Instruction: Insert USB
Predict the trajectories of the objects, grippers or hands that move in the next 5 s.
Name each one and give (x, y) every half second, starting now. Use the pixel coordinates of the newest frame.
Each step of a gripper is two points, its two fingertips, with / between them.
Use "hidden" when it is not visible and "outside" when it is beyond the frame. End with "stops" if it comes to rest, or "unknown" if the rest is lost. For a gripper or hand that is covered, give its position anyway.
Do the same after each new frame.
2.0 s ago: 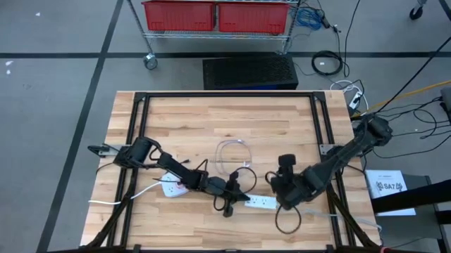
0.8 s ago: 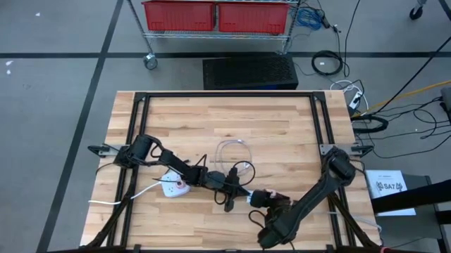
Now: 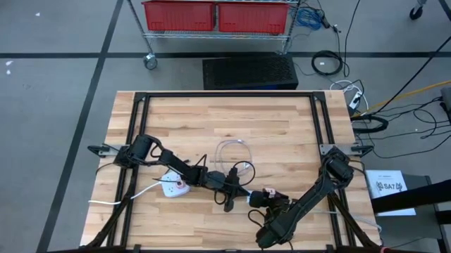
white rectangular power strip: (263, 200) (263, 200) (263, 200) (263, 200) (263, 202) (263, 202) (264, 201) (264, 201) (264, 200) (271, 200) (278, 200)
pink USB charger: (270, 193) (270, 192) (270, 192) (270, 192) (271, 194) (270, 193) (274, 190) (273, 190) (271, 187) (266, 182) (266, 183)
robot's left gripper: (249, 195)/(249, 195) (249, 195)/(249, 195) (249, 196)/(249, 196) (249, 196)/(249, 196) (249, 196)/(249, 196) (249, 196)/(249, 196) (249, 196)/(249, 196) (249, 196)/(249, 196) (250, 192)/(250, 192) (252, 190)/(252, 190) (254, 184)/(254, 189)
robot's right gripper: (274, 192)/(267, 190) (274, 191)/(267, 189) (274, 191)/(267, 189) (275, 192)/(267, 190) (275, 192)/(268, 190) (274, 192)/(267, 190) (279, 188)/(271, 187) (277, 187)/(270, 186) (273, 183)/(266, 181) (269, 179)/(262, 177) (269, 179)/(262, 178)

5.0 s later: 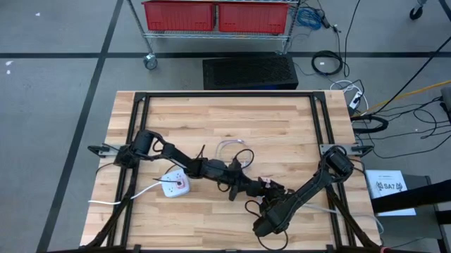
white rectangular power strip: (278, 200) (293, 203) (300, 204) stops
pink USB charger: (266, 183) (265, 183) (264, 183) (264, 184) (266, 184) (265, 182) (264, 181) (262, 180) (259, 183) (257, 183) (254, 181)
robot's left gripper: (254, 184)/(254, 189) (257, 181)/(257, 188) (259, 182)/(259, 190) (258, 184)/(259, 188) (259, 185)/(259, 185) (258, 189)/(258, 189) (257, 191)/(257, 192) (249, 192)/(249, 192) (242, 189)/(242, 189) (243, 185)/(243, 185) (242, 181)/(242, 181)
robot's right gripper: (269, 179)/(262, 178) (268, 180)/(261, 178) (267, 179)/(260, 178) (267, 180)/(260, 178) (269, 179)/(259, 175) (262, 175)/(261, 175) (263, 176)/(263, 176) (272, 178)/(272, 178) (275, 180)/(275, 180) (259, 188)/(260, 187) (253, 188)/(261, 182)

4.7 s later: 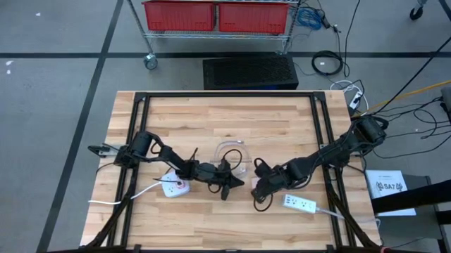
pink USB charger: (256, 183) (252, 180) (249, 178) (247, 176) (244, 176) (241, 175) (239, 174) (238, 174) (238, 173) (238, 176) (238, 181)
robot's left gripper: (243, 184)/(243, 184) (242, 180)/(242, 180) (243, 180)/(243, 180) (244, 177)/(243, 179) (237, 168)/(237, 174) (235, 171)/(235, 178) (235, 170)/(236, 177) (234, 172)/(235, 176) (236, 168)/(236, 172) (235, 176)/(235, 181) (239, 179)/(238, 185)
robot's right gripper: (256, 189)/(259, 186) (253, 189)/(262, 182) (249, 183)/(254, 178) (246, 181)/(250, 174) (245, 181)/(248, 174) (240, 181)/(243, 174) (238, 181)/(241, 173) (238, 180)/(240, 176) (242, 182)/(243, 178) (279, 197)/(279, 197) (310, 208)/(310, 208)

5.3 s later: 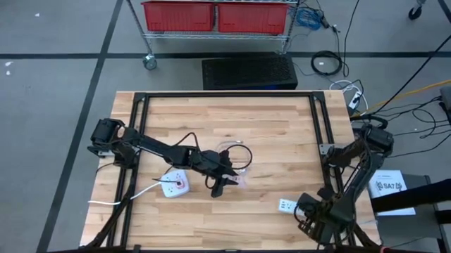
white rectangular power strip: (295, 208) (274, 199) (262, 195) (261, 195) (261, 196) (259, 196) stops
pink USB charger: (239, 181) (241, 186) (250, 190) (254, 190) (254, 190) (254, 190) (254, 190) (254, 190) stops
robot's left gripper: (239, 178)/(238, 184) (242, 182)/(240, 188) (252, 187)/(251, 193) (254, 187)/(254, 193) (255, 186)/(254, 192) (255, 185)/(254, 194) (257, 183)/(256, 193) (255, 187)/(255, 189) (255, 188)/(255, 189) stops
robot's right gripper: (306, 210)/(306, 210) (284, 199)/(284, 199) (273, 195)/(273, 195) (273, 195)/(273, 195) stops

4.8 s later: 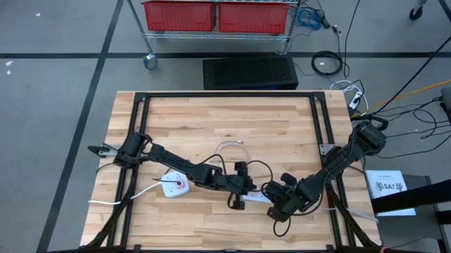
robot's left gripper: (253, 189)/(253, 189) (254, 194)/(254, 194) (254, 194)/(254, 194) (254, 194)/(254, 194) (256, 193)/(256, 193) (257, 188)/(257, 188) (241, 172)/(241, 173) (235, 185)/(234, 186) (236, 193)/(236, 194) (239, 191)/(239, 192) (240, 191)/(240, 192)
robot's right gripper: (271, 197)/(271, 197) (271, 198)/(271, 198) (271, 198)/(271, 198) (271, 198)/(271, 198) (271, 198)/(271, 198) (271, 199)/(271, 199) (269, 199)/(269, 199) (267, 200)/(267, 200) (260, 195)/(260, 195) (255, 194)/(255, 194) (251, 195)/(251, 195)

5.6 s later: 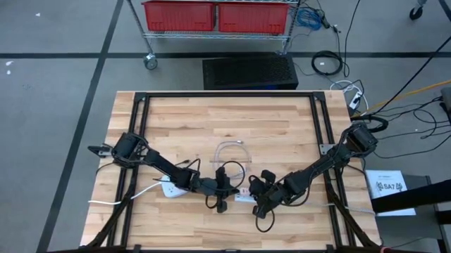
robot's right gripper: (250, 194)/(250, 194) (251, 195)/(252, 192) (261, 185)/(263, 178) (247, 170)/(246, 164) (239, 175)/(238, 170) (236, 176)/(236, 175) (233, 166)/(233, 166) (240, 175)/(240, 175) (245, 183)/(245, 183) (242, 191)/(242, 191) (242, 192)/(242, 192)

